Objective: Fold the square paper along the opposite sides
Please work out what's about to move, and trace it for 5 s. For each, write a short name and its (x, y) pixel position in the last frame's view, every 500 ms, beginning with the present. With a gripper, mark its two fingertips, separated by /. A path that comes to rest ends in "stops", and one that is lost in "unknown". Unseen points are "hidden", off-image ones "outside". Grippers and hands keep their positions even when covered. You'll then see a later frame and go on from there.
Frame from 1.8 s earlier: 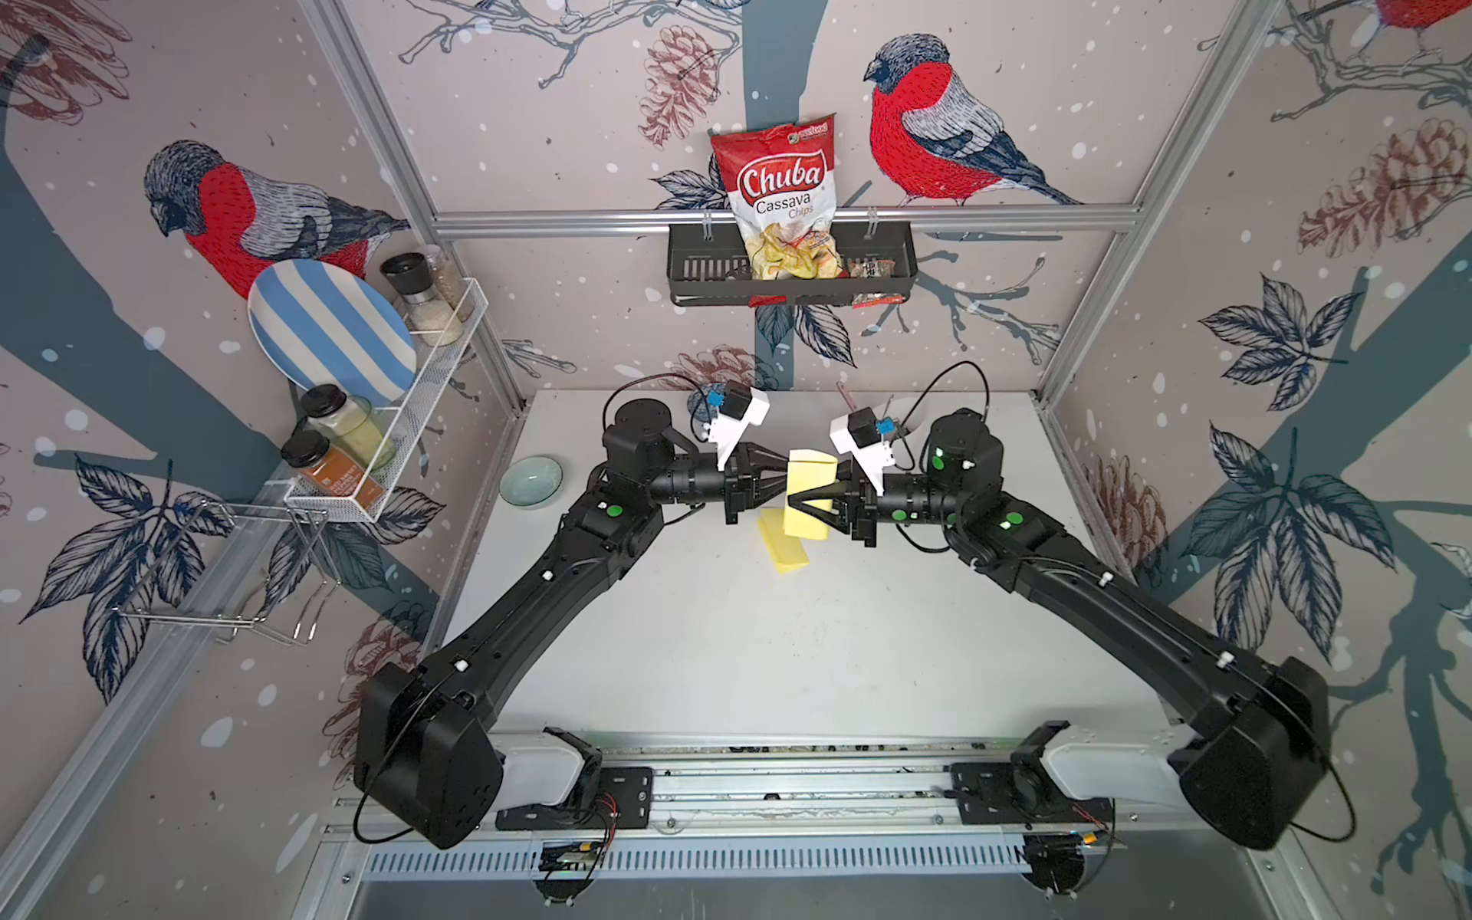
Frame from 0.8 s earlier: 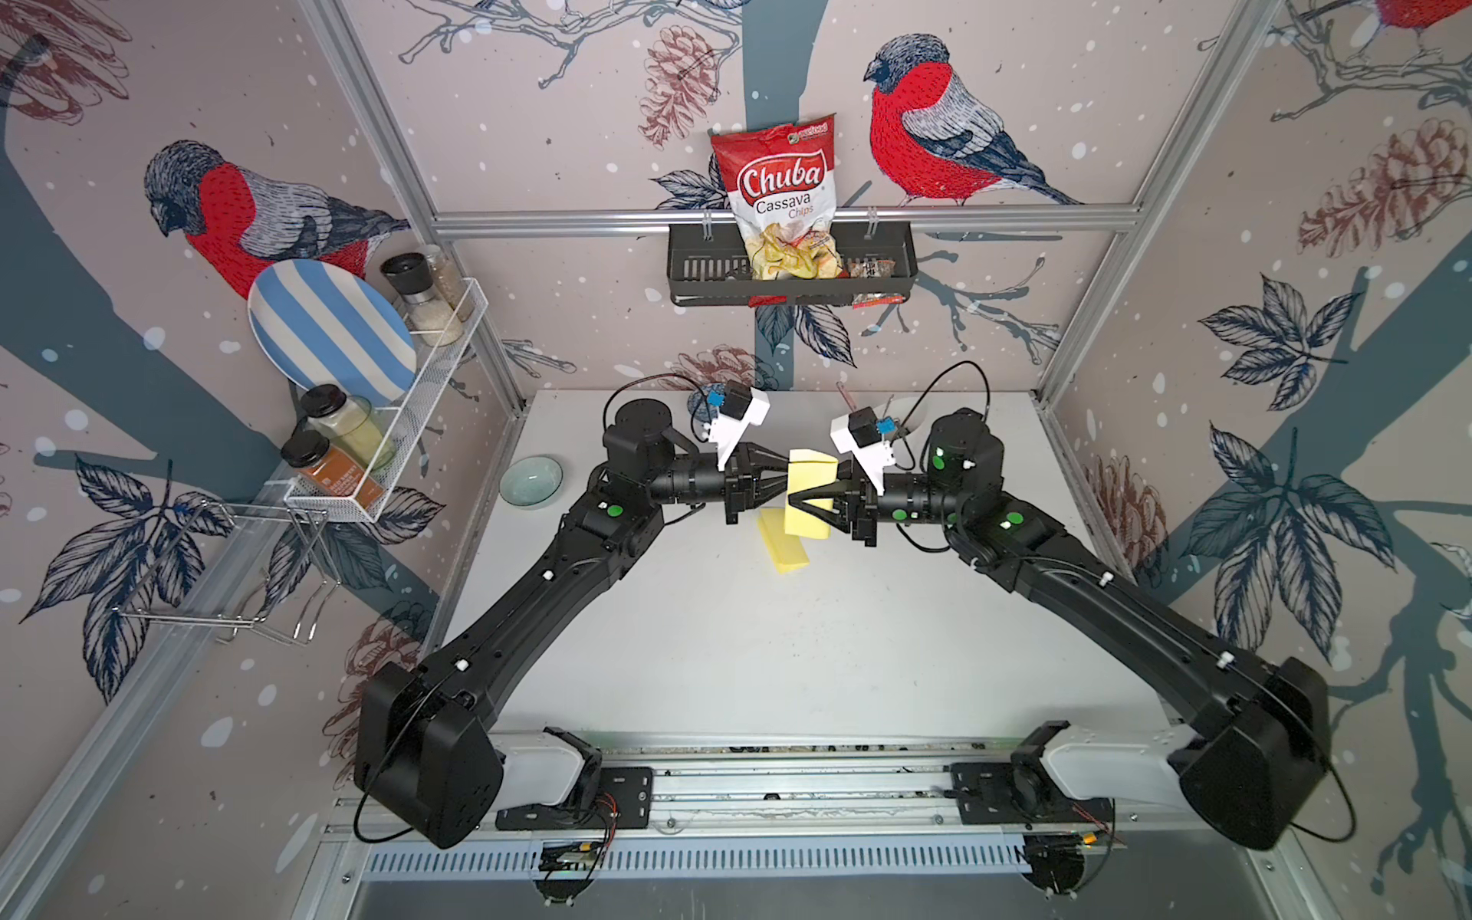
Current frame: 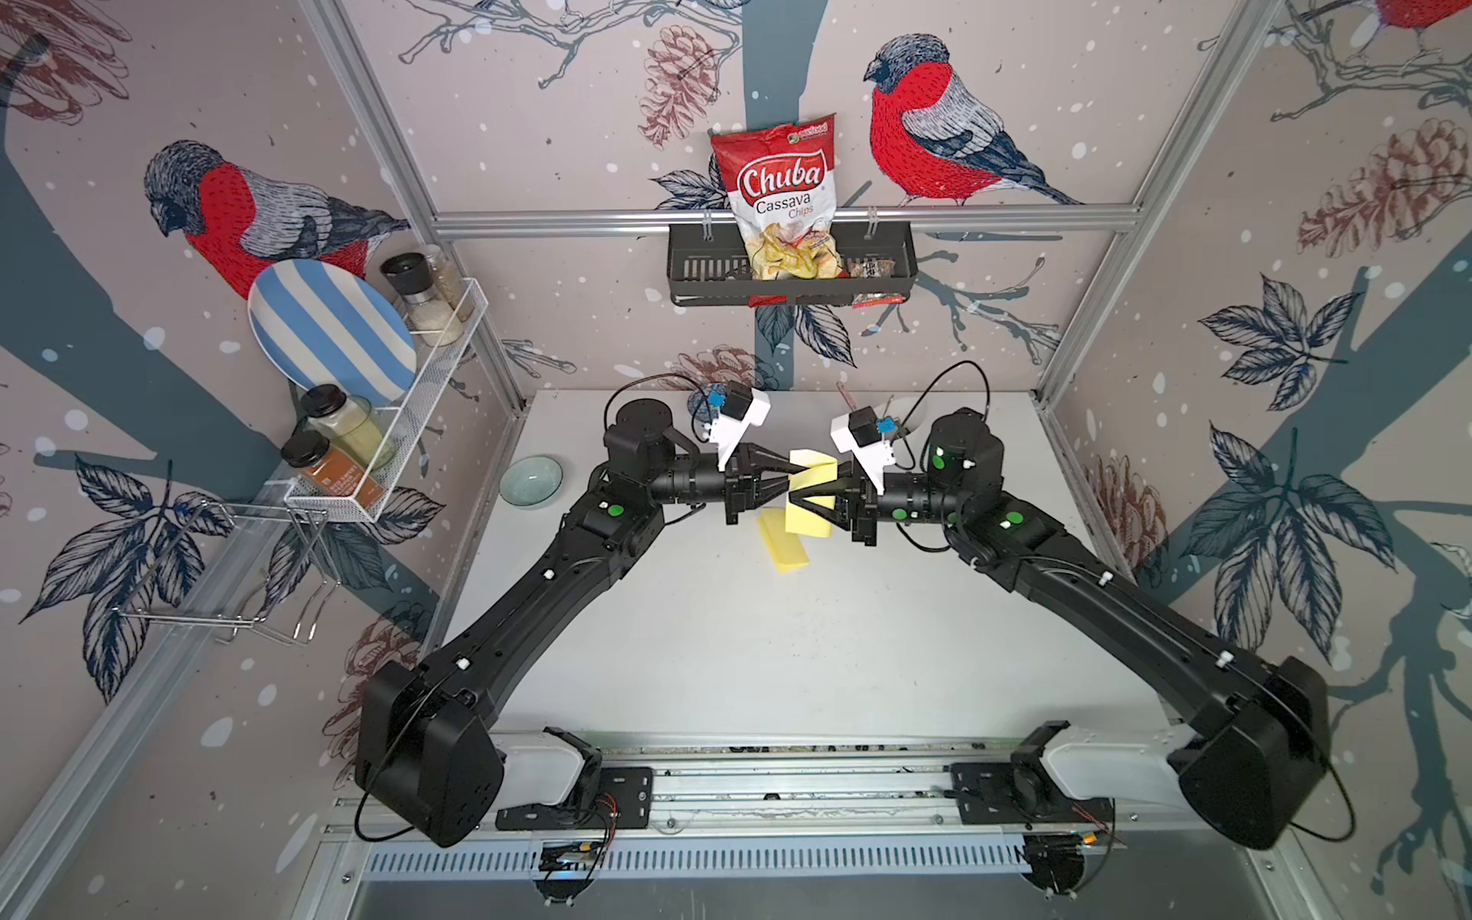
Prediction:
robot's left gripper: (810, 473)/(810, 474) (810, 473)/(810, 474) (810, 466)/(810, 468) (795, 419)/(803, 449) (787, 465)/(785, 514) (789, 457)/(787, 506) (789, 461)/(791, 489) (792, 470)/(793, 478) stops

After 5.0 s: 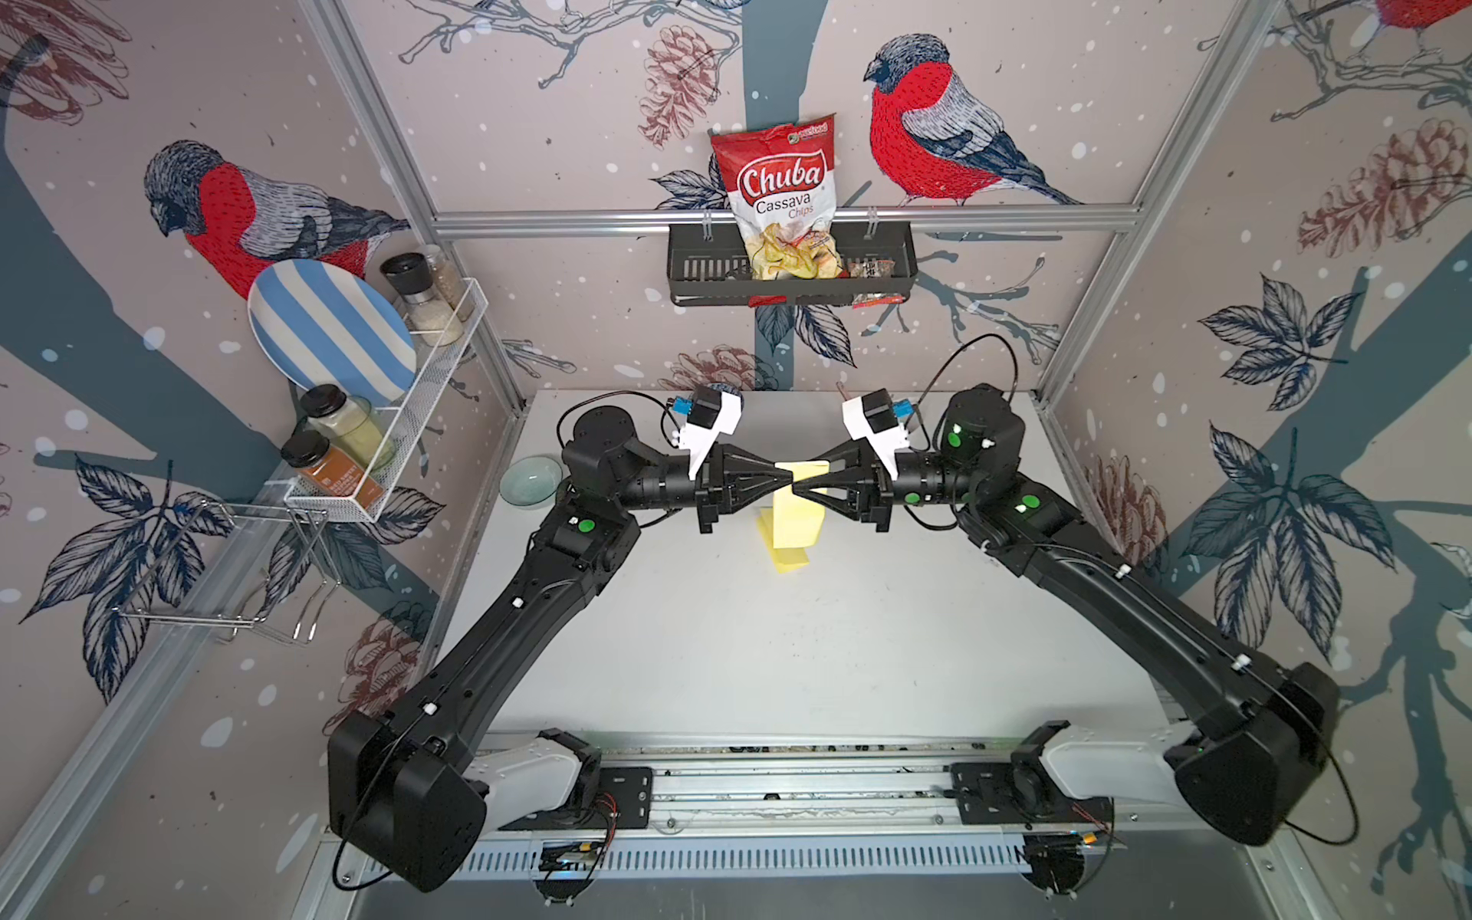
robot's right gripper: (794, 487)/(794, 472) (799, 484)/(799, 483) (806, 477)/(806, 475) (808, 491)/(808, 475) (806, 496)/(806, 481) (804, 497)/(804, 497) (804, 511)/(804, 508) (807, 519)/(807, 517) (810, 523)/(810, 520) stops

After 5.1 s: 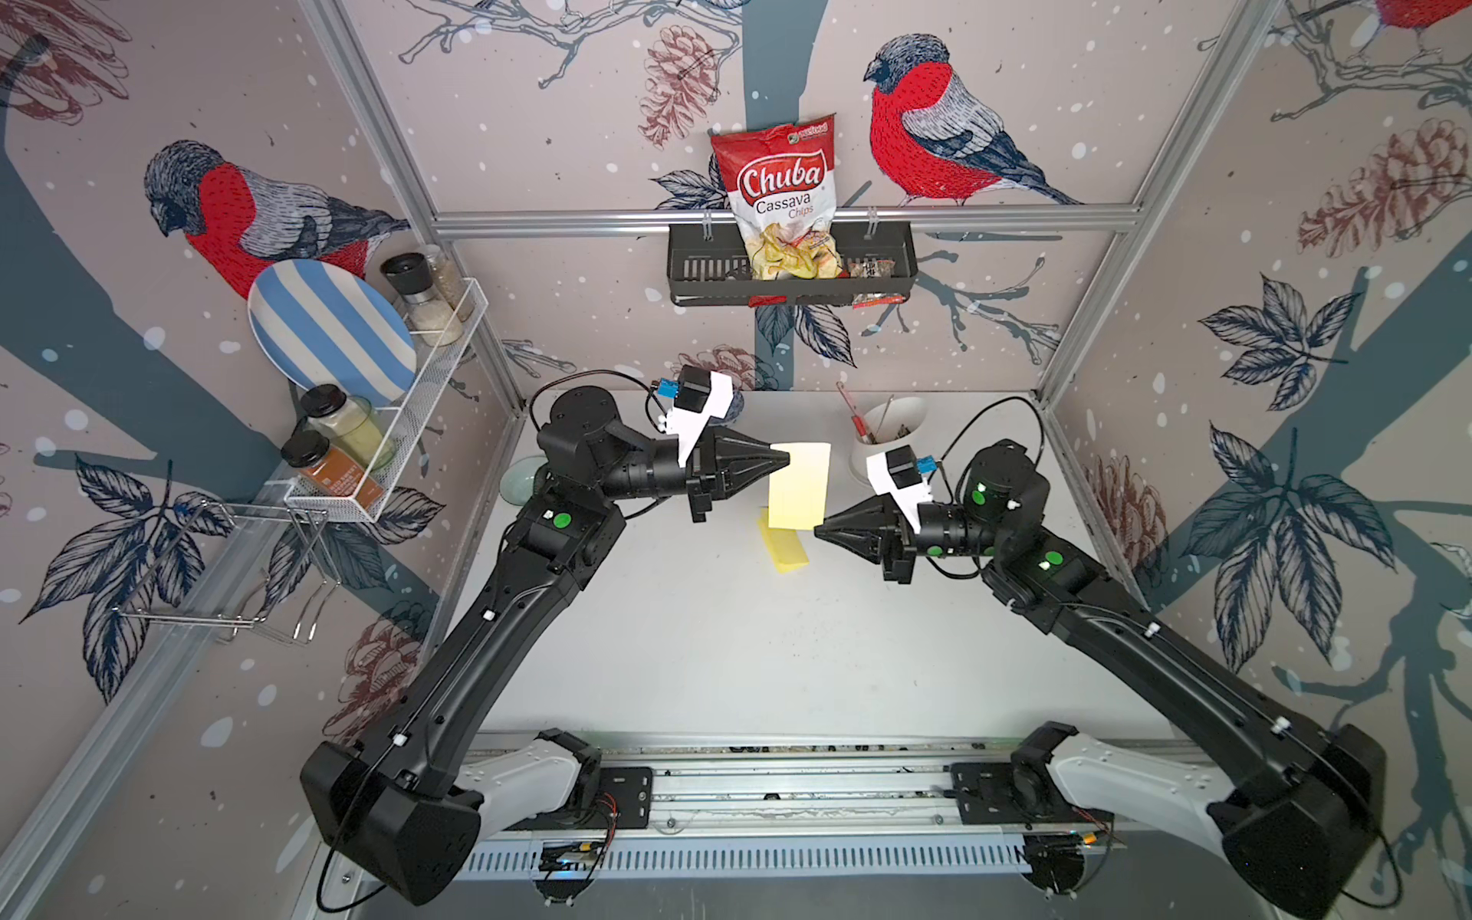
yellow paper sheet: (798, 485) (796, 476) (759, 506) (747, 547) (741, 558) stops
robot's left gripper: (787, 455)/(788, 456) (784, 450)/(785, 451) (748, 482)/(748, 483) (735, 526)/(736, 526) (730, 538)/(731, 538) (726, 539)/(727, 539) (700, 541)/(727, 537) (605, 480)/(650, 470) (571, 525)/(628, 519) (558, 544)/(611, 534) (565, 515)/(621, 510)
robot's right gripper: (817, 531)/(816, 527) (817, 552)/(819, 511) (882, 489)/(929, 469) (900, 483)/(947, 476) (899, 486)/(944, 480) (897, 490)/(941, 483) (895, 492)/(938, 484) (923, 477)/(973, 484) (990, 498)/(1049, 518) (974, 536)/(1032, 547) (981, 507)/(1037, 520)

